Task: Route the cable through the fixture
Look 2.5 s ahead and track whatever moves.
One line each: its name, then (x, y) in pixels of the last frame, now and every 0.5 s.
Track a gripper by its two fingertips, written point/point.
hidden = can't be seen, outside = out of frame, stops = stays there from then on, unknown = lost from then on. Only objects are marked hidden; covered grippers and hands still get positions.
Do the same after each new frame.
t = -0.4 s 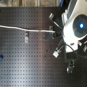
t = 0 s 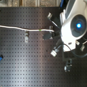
white cable with colored bands: (46, 30) (48, 28) (47, 27) (46, 27) (46, 27) (46, 27)
robot's right gripper: (62, 35)/(62, 34) (54, 32)/(54, 31) (48, 30)/(49, 29) (47, 30)/(47, 30) stops

